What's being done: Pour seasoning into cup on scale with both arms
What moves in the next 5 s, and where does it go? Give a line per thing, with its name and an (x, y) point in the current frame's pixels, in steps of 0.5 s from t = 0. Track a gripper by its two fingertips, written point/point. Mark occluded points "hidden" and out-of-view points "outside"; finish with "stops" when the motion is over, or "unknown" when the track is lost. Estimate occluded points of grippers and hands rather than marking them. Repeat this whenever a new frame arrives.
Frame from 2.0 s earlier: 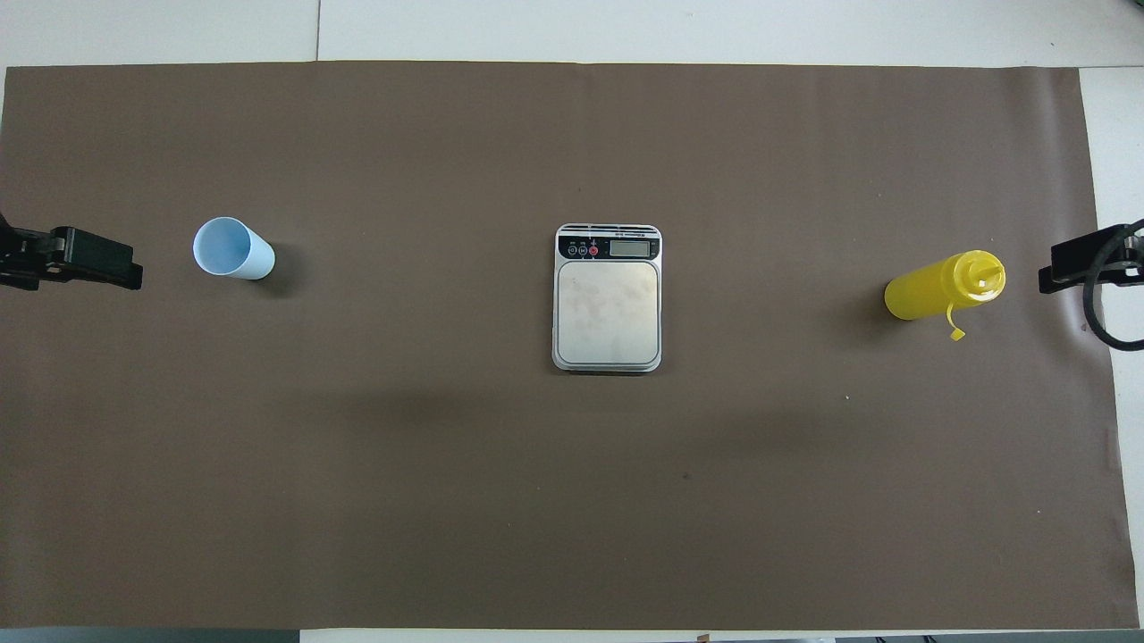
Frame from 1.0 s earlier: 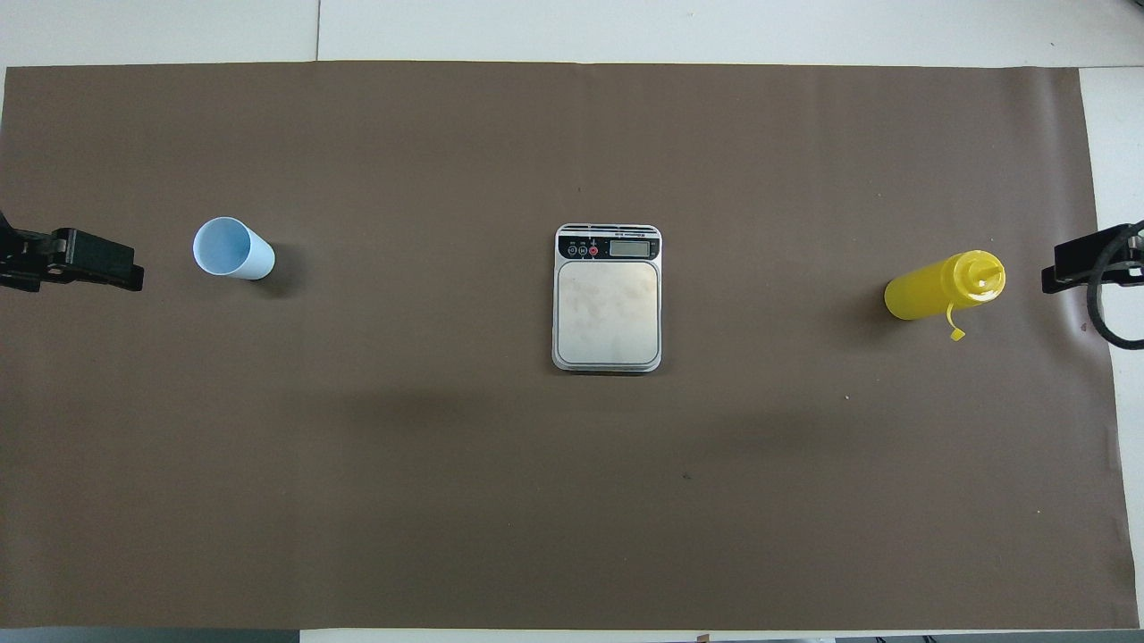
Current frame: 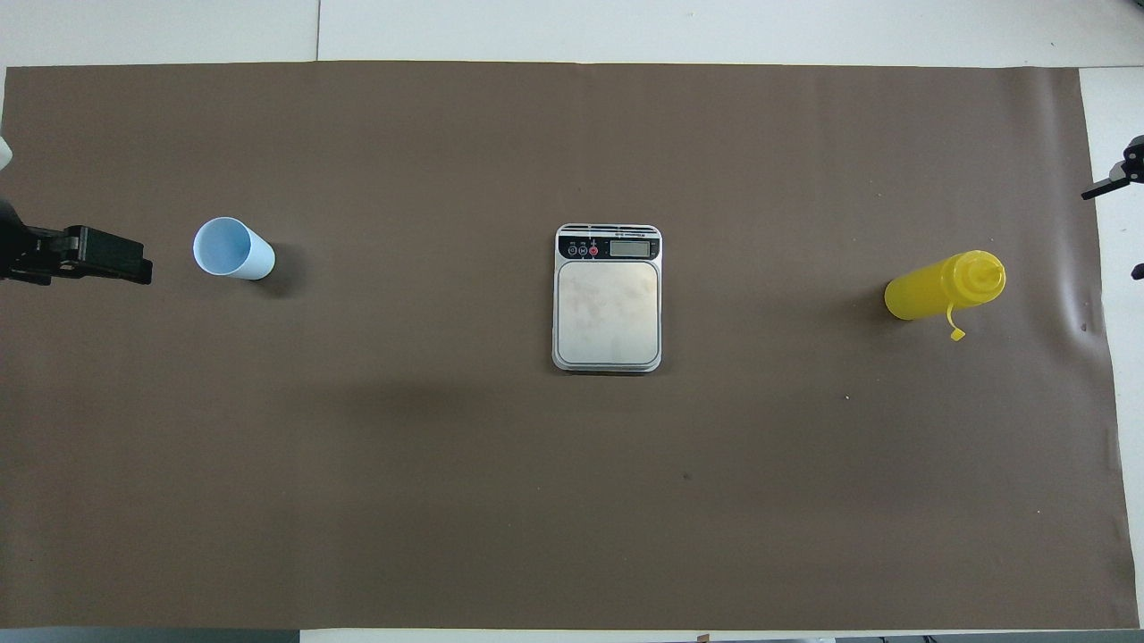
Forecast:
light blue cup: (232, 248) (232, 248) (232, 248) (232, 251) (257, 258) (389, 260) (529, 282) (590, 290) stops
yellow squeeze bottle: (944, 286) (944, 286) (944, 286) (944, 286) (944, 286) (944, 286) (944, 286) (944, 284) (935, 282) (936, 263) (889, 225)
robot's left gripper: (138, 271)/(43, 273) (190, 254)/(108, 258) (209, 238)/(140, 243) (221, 255)/(184, 258) (215, 259)/(213, 259) (363, 260)/(361, 261) (505, 293)/(502, 294) (570, 297)/(568, 298) (588, 292)/(559, 301) (539, 263)/(469, 285) (388, 241)/(311, 258)
robot's right gripper: (1138, 267)/(1091, 194) (1104, 286)/(1085, 211) (1052, 290)/(1040, 220) (987, 324)/(979, 260) (952, 329)/(947, 266) (926, 320)/(923, 261) (930, 318)/(928, 258) (934, 313)/(932, 257) (922, 305)/(920, 263) (922, 289)/(922, 251) (887, 253)/(887, 213)

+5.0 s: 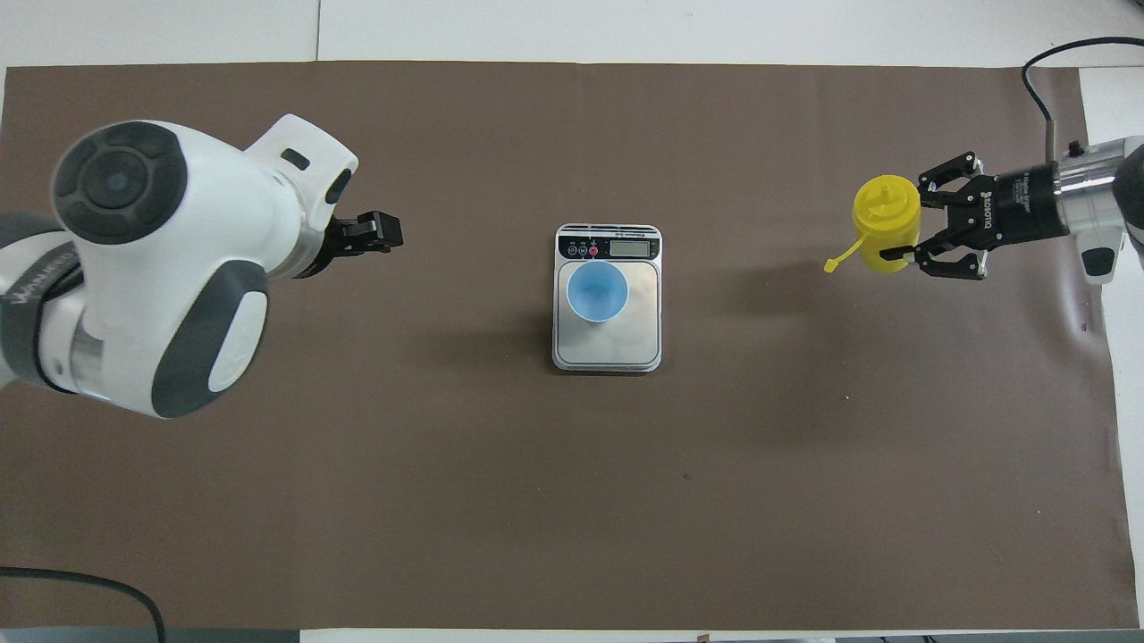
yellow squeeze bottle: (887, 223) (798, 240) (739, 270) (704, 291) hidden hidden hidden (724, 252) hidden (761, 229) (885, 221)
robot's left gripper: (381, 240)/(303, 257) (210, 255)/(123, 259) (147, 262)/(53, 265) (113, 277)/(18, 278) (108, 281)/(13, 280) (105, 288)/(9, 286) (102, 289)/(3, 286) stops
robot's right gripper: (884, 252)/(884, 212) (812, 265)/(810, 225) (766, 286)/(759, 246) (745, 302)/(733, 264) (735, 279)/(724, 241) (744, 272)/(732, 235) (737, 273)/(724, 235) (739, 264)/(724, 227) (736, 266)/(722, 228) (768, 254)/(758, 213) (906, 245)/(897, 203)

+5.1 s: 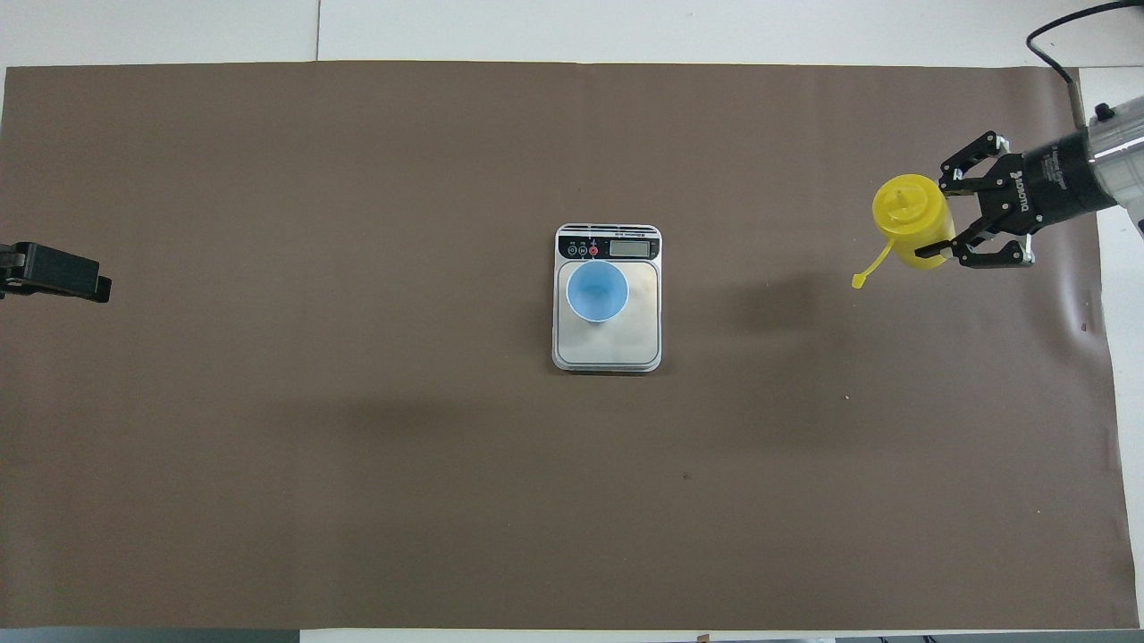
yellow squeeze bottle: (913, 220) (949, 259) (930, 276) (922, 287) stops
robot's right gripper: (918, 249)/(910, 207) (934, 290)/(937, 249) (910, 299)/(917, 261) (901, 308)/(910, 272) (898, 314)/(908, 279) (903, 325)/(919, 269) (989, 337)/(997, 267) (1111, 291)/(1099, 204) (1105, 278)/(1051, 199) (1093, 309)/(1019, 237) (1075, 323)/(994, 255)

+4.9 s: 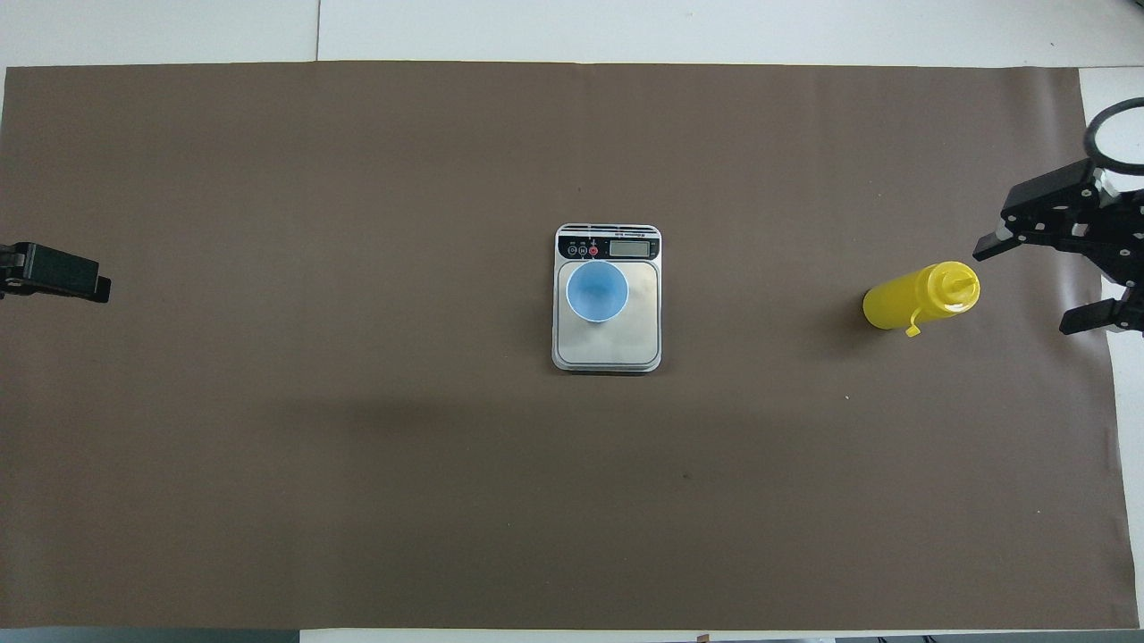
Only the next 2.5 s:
robot's right gripper: (1063, 320)/(983, 253) outside/(1066, 256) (1129, 302)/(1027, 272) (1142, 294)/(1038, 280) outside/(1043, 280) (1132, 299)/(1032, 286)

